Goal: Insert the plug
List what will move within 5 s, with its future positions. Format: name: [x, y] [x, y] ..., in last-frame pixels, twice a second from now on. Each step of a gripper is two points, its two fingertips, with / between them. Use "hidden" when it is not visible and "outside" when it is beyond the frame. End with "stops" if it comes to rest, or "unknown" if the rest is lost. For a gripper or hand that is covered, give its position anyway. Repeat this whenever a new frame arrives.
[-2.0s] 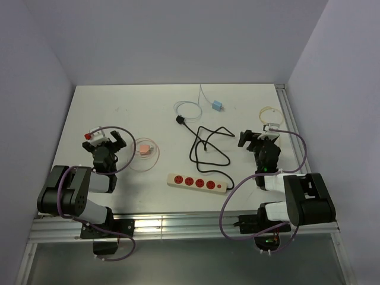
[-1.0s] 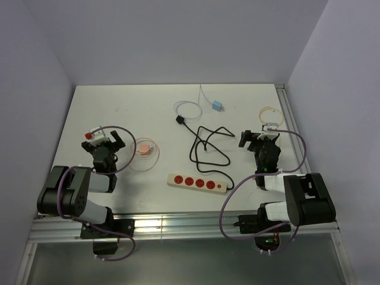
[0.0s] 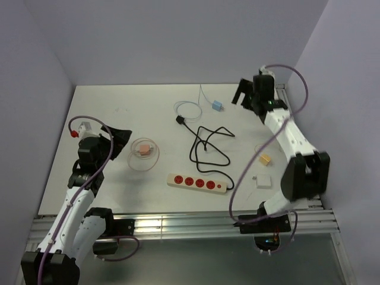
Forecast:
blue charger plug: [218, 106] [218, 106] [218, 106] hidden hidden [184, 138] [179, 151] [176, 159] [173, 152] [171, 145] hidden
robot's left gripper: [120, 143]/[130, 131] [138, 150]/[147, 143] [148, 150]/[156, 144] [149, 150]/[157, 145] [151, 149]/[157, 145] [170, 147]/[175, 143] [172, 149]/[179, 145] [174, 151]/[179, 148] [174, 144]/[174, 144] [174, 137]/[174, 137] [172, 139]/[172, 139]
robot's right gripper: [235, 100]/[253, 106] [216, 91]/[232, 90] [211, 110]/[222, 103] [214, 109]/[218, 107] [201, 106]/[205, 105] [183, 147]/[184, 145] [182, 158]/[182, 155] [178, 164]/[178, 160] [175, 161]/[180, 153] [165, 154]/[178, 142] [162, 155]/[175, 144]

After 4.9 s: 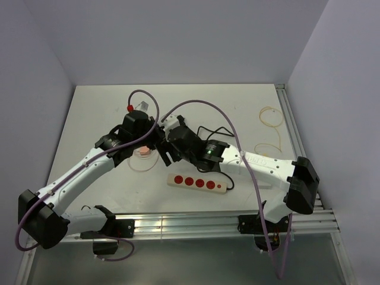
blue charger plug: hidden hidden [185, 148] [181, 148] [170, 144] [167, 142] [167, 143] [168, 150] [169, 154] stops
robot's left gripper: [172, 139]/[172, 139] [162, 143]/[177, 133] [151, 147]/[162, 141] [156, 142]/[165, 145] [164, 142]/[171, 147] [168, 144]/[172, 146] [164, 144]/[168, 148] [167, 155]/[170, 160] [169, 156]/[171, 162] stops
robot's right gripper: [161, 154]/[176, 143] [168, 155]/[177, 148] [181, 152]/[190, 149] [173, 143]/[180, 145] [163, 138]/[170, 143] [160, 136]/[167, 141] [155, 144]/[166, 144] [166, 153]/[174, 153] [168, 153]/[174, 156] stops

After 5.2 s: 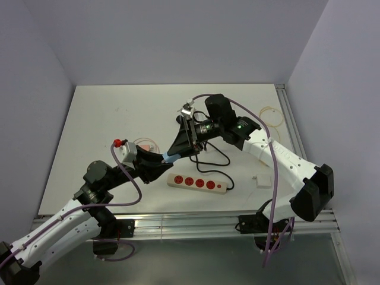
blue charger plug: [171, 156] [195, 148] [219, 166] [217, 179] [214, 178] [211, 180] [213, 179] [215, 180] [212, 178] stops
robot's left gripper: [170, 157]/[172, 163] [148, 141]/[165, 142] [152, 153]/[168, 149] [155, 159]/[170, 154] stops
robot's right gripper: [168, 154]/[173, 157] [187, 147]/[196, 147] [221, 168]/[231, 168] [212, 177]/[223, 179] [209, 176]/[220, 178] [206, 179]/[217, 180] [209, 178]/[219, 178] [210, 178]/[220, 178] [208, 178]/[219, 178] stops

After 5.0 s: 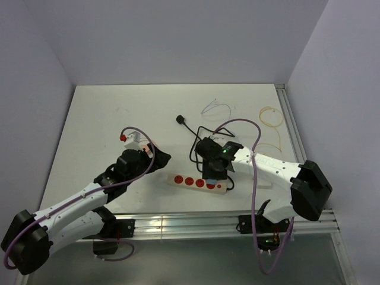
robot's right gripper: [207, 178]/[217, 179] [208, 177]/[219, 178] [207, 178]/[218, 178] [207, 179]/[217, 179] [207, 182]/[217, 182] [207, 184]/[217, 184] [204, 181]/[221, 180] [193, 176]/[213, 175] [221, 158]/[242, 163] [257, 132]/[271, 139] [257, 149]/[272, 155]

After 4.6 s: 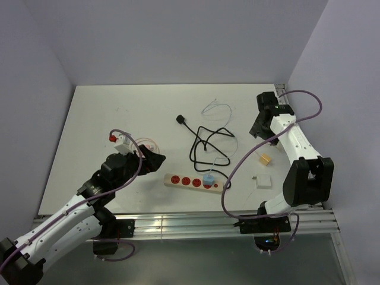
yellow charger plug: [265, 159] [265, 159] [267, 160] [253, 137] [225, 120] [188, 120] [179, 128] [176, 132] [178, 129] [173, 135] [176, 156]
robot's left gripper: [150, 159]/[164, 156] [155, 162]/[168, 161] [156, 163]/[169, 162] [156, 162]/[169, 161] [157, 150]/[165, 151] [164, 137]/[170, 141] [162, 133]/[173, 148] [171, 128]/[179, 141] [178, 131]/[180, 134] [168, 136]/[171, 139] [172, 160]/[173, 164]
robot's right gripper: [258, 138]/[272, 144] [257, 151]/[271, 157] [262, 159]/[276, 165] [259, 151]/[267, 156] [222, 115]/[228, 121] [185, 122]/[187, 128] [181, 128]/[182, 135] [179, 132]/[180, 140] [180, 134]/[182, 144] [200, 143]/[211, 136] [185, 137]/[193, 128]

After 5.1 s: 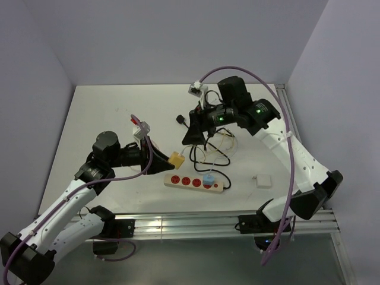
yellow charger plug: [176, 160] [175, 163] [175, 164] [179, 163] [190, 166] hidden hidden hidden hidden hidden hidden
robot's left gripper: [172, 162]/[173, 165] [173, 166]/[173, 169] [172, 165]/[173, 169] [163, 154]/[170, 159] [141, 154]/[149, 153] stops
robot's right gripper: [182, 143]/[189, 133] [177, 167]/[179, 158] [174, 167]/[177, 160] [184, 162]/[188, 157] [195, 165]/[198, 159] [194, 176]/[197, 170] [197, 182]/[199, 176] stops

